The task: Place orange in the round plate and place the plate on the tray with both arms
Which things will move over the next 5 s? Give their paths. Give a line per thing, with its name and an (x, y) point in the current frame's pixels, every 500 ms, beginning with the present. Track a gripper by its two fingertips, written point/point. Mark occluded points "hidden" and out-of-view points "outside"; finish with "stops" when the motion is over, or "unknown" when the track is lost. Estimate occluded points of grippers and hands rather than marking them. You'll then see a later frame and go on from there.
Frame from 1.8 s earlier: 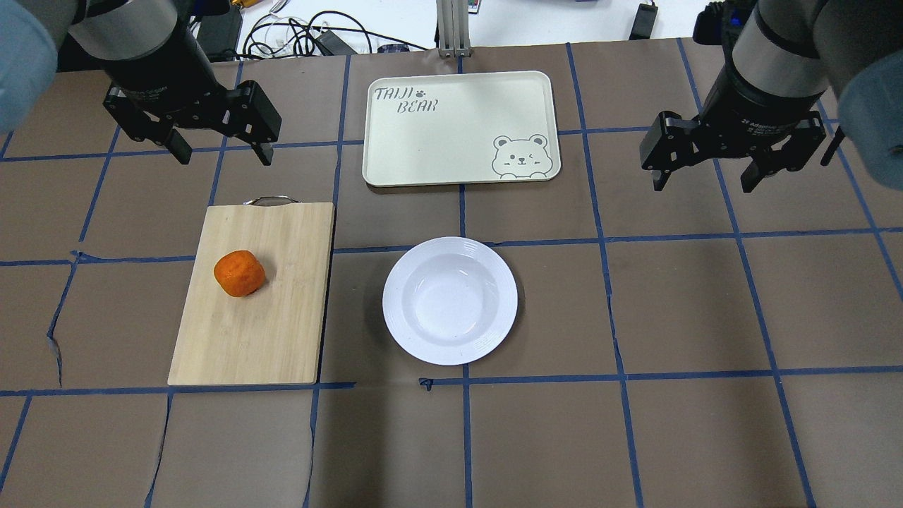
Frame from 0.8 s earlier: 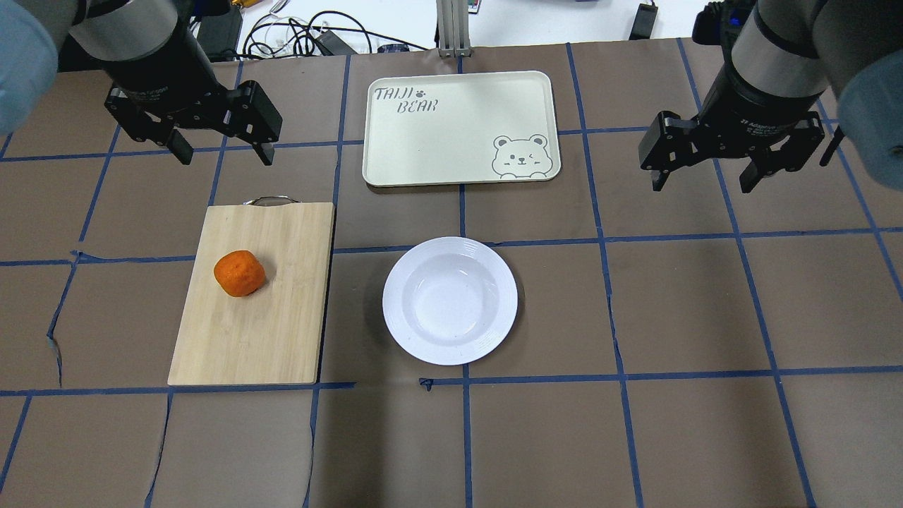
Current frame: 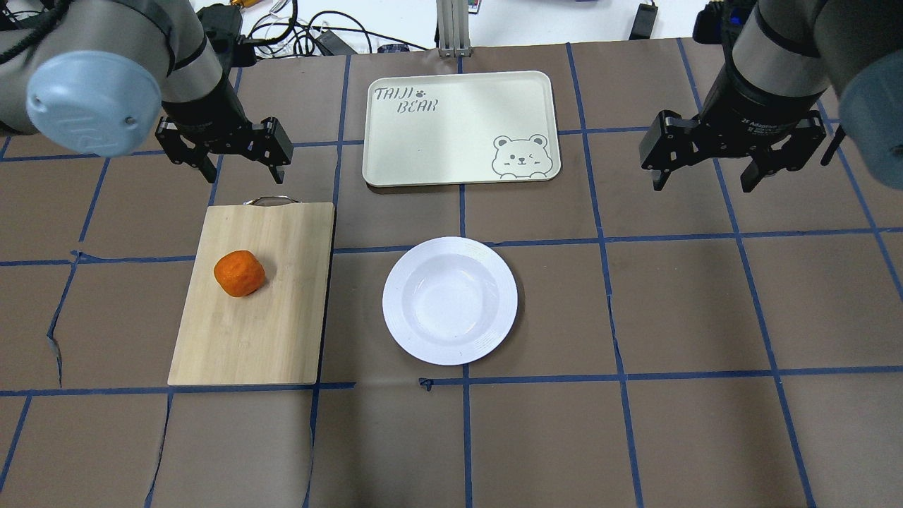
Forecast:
orange: (240, 274) (240, 274) (240, 274) (242, 269) (274, 259) (362, 274) (440, 307) (455, 316) stops
robot's left gripper: (216, 178)/(278, 178) (211, 225)/(263, 228) (218, 264)/(264, 273) (229, 276)/(266, 286) (247, 255)/(285, 263) (346, 273)/(389, 276) (425, 312)/(470, 313) (436, 321)/(481, 322) (433, 294)/(486, 294) (399, 254)/(461, 249) (288, 196)/(361, 187)
robot's right gripper: (659, 184)/(739, 186) (659, 183)/(739, 185) (659, 183)/(739, 185) (659, 183)/(739, 185) (659, 183)/(740, 185) (659, 185)/(740, 188) (660, 185)/(740, 187) (659, 186)/(738, 188) (655, 186)/(732, 189) (639, 174)/(708, 179) (582, 183)/(638, 194)

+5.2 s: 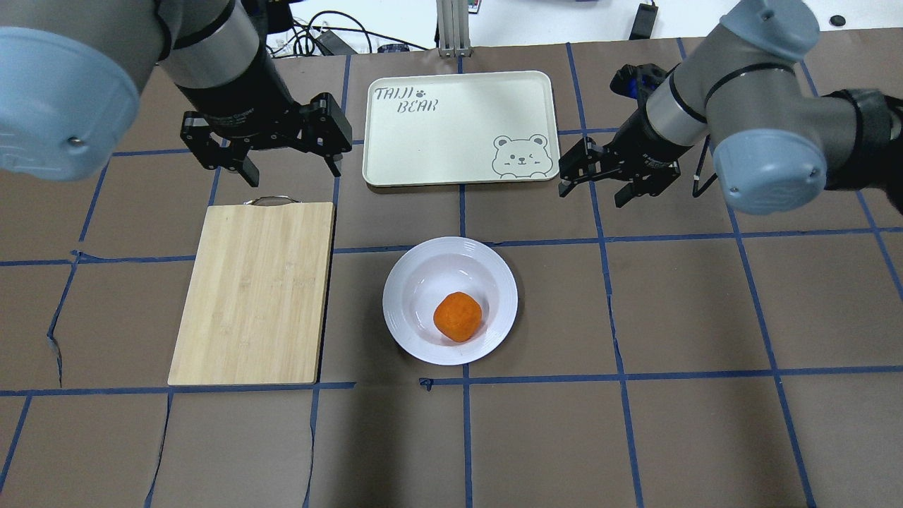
orange: (457, 317) (457, 317) (457, 317) (457, 317) (456, 317) (446, 308) (447, 287) (428, 290) (410, 283) (405, 270) (418, 191)
white round plate: (450, 301) (450, 301) (450, 301) (450, 301) (450, 301) (446, 301) (444, 300) (443, 292) (436, 279) (429, 262) (444, 198)
robot's left gripper: (260, 181)/(335, 170) (231, 164)/(307, 152) stops
robot's right gripper: (563, 192)/(615, 202) (526, 222)/(568, 231) (500, 240)/(536, 248) (481, 252)/(513, 261) (475, 260)/(500, 268) (477, 261)/(490, 265) (477, 263)/(481, 264) (472, 249)/(475, 250) (463, 233)/(466, 234) (462, 220)/(464, 222) (480, 160)/(481, 162)

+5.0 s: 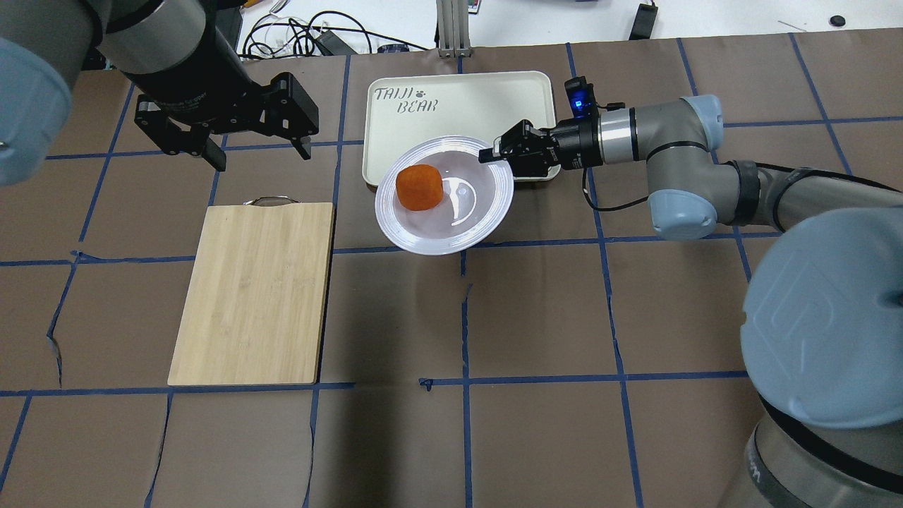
orange: (419, 188) (427, 142) (433, 124) (435, 125) (437, 125) (437, 130) stops
white round plate: (444, 195) (452, 146) (456, 127) (458, 128) stops
robot's right gripper: (480, 157)/(482, 159) (486, 104)/(487, 107) (488, 92)/(490, 94) (489, 97)/(490, 99) (490, 97)/(491, 99) (492, 99)/(494, 103) (499, 82)/(518, 99) (523, 63)/(552, 81) (562, 73)/(605, 92) (622, 118)/(686, 131) (622, 136)/(693, 146)

